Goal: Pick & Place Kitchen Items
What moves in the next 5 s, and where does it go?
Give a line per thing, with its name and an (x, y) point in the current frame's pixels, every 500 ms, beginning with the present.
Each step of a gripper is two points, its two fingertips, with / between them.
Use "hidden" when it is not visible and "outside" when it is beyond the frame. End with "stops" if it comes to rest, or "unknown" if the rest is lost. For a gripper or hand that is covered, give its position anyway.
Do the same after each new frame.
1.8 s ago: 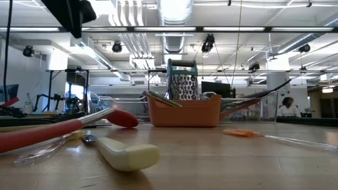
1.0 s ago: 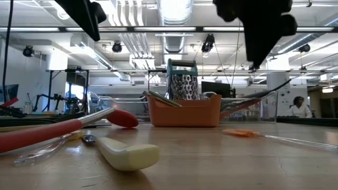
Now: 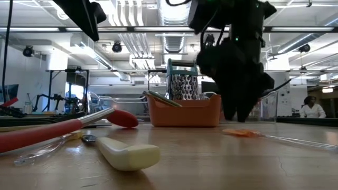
orange brush with clear handle: (279, 139) (281, 138) (281, 115) (268, 56) hidden hidden hidden hidden hidden hidden (136, 25)
robot's left gripper: (95, 37)/(89, 31) (94, 37)/(89, 32) (95, 38)/(89, 32) (101, 36)/(98, 31) outside outside outside outside outside outside (133, 27)/(133, 26)
robot's right gripper: (230, 119)/(241, 121) (242, 144)/(253, 143) (241, 131)/(242, 131) (224, 69)/(224, 69) outside outside outside outside outside outside outside

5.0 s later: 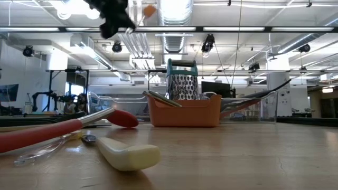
orange brush with clear handle: (136, 25) (119, 66) (129, 85) (127, 102) (125, 113) (124, 119) stops
robot's left gripper: (133, 27)/(133, 26) (107, 69)/(107, 69) (116, 85)/(116, 85) (115, 102)/(114, 102) (113, 114)/(113, 114) (108, 104)/(106, 105) (99, 71)/(101, 70) (74, 61)/(78, 59) (45, 85)/(51, 83) (26, 117)/(34, 116) (29, 125)/(38, 121)

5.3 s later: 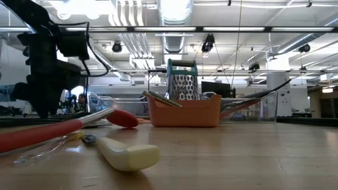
black serving spoon: (42, 121) (42, 121) (42, 121) (42, 121) (49, 120) (56, 72) (132, 9) (169, 2) hidden hidden hidden
yellow brush with clear handle: (51, 147) (51, 147) (51, 147) (51, 147) (43, 147) stops
robot's left gripper: (46, 114)/(54, 109) (48, 106)/(57, 102) (45, 113)/(53, 111) (44, 125)/(51, 125) (47, 120)/(50, 119) (81, 73)/(84, 70) outside outside outside outside outside

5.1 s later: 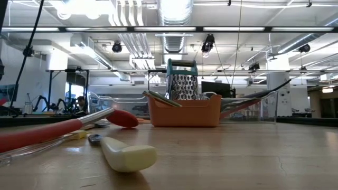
black serving spoon: hidden hidden hidden (261, 2) (269, 9) (270, 32) (265, 61) (264, 81) (260, 95) (254, 96) (253, 96)
robot's left gripper: outside outside outside (156, 16)/outside (150, 15)/(155, 1) (152, 18)/(158, 5) (153, 14)/outside (152, 14)/(157, 0) (150, 17)/(155, 4) (150, 18)/(155, 5) (148, 26)/(154, 14)
robot's right gripper: outside outside outside outside (278, 18)/(279, 18) (280, 34)/(280, 34) (276, 60)/(275, 61) (272, 80)/(271, 80) (267, 92)/(267, 93) (261, 92)/(261, 92) (257, 82)/(260, 84)

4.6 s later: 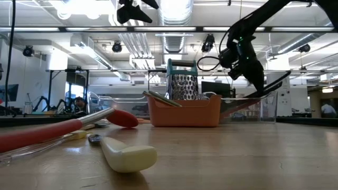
dark spatula with wooden handle: (59, 131) (59, 131) (59, 131) (59, 131) (59, 131) (59, 131) (59, 131) (59, 131) (59, 131) (58, 124) (56, 111)
yellow brush with clear handle: (43, 147) (43, 147) (43, 147) (43, 147) (43, 147) (43, 147) (43, 147) (43, 147) (43, 147) (47, 147) (52, 147)
robot's left gripper: (149, 20)/(155, 7) (148, 27)/(154, 14) (139, 34)/(146, 21) (116, 40)/(126, 33) (102, 66)/(119, 58) (91, 91)/(114, 84) (75, 105)/(100, 104) (76, 117)/(100, 118) (78, 126)/(99, 127) (81, 131)/(87, 131) (85, 106)/(90, 106)
robot's right gripper: (260, 91)/(261, 92) (256, 78)/(259, 80) (252, 48)/(255, 51) (257, 21)/(259, 26) (257, 16)/(258, 19) (253, 18)/(253, 18) (257, 15)/(257, 15) (259, 14)/(259, 15) (259, 16)/(259, 16) (260, 19)/(260, 19) (260, 19)/(260, 19)

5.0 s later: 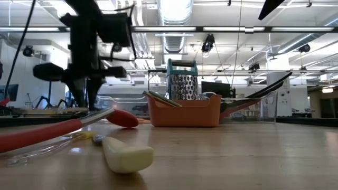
dark spatula with wooden handle: (56, 111) (85, 58) (104, 41) (95, 49) (103, 66) (108, 80) (111, 90) (113, 97) (113, 100) stops
robot's left gripper: (85, 106)/(90, 106) (104, 58)/(108, 55) (116, 33)/(119, 32) (111, 46)/(113, 45) (120, 67)/(121, 67) (121, 81)/(121, 80) (121, 91)/(121, 91) (121, 97)/(121, 97) (122, 99)/(123, 98) (117, 88)/(120, 87) (114, 48)/(123, 45)
robot's right gripper: (260, 19)/(260, 19) (261, 18)/(261, 18) (259, 17)/(259, 17) (253, 14)/(253, 14) (248, 11)/(249, 11) (248, 12)/(249, 12) (249, 13)/(250, 13) (249, 15)/(250, 15) stops

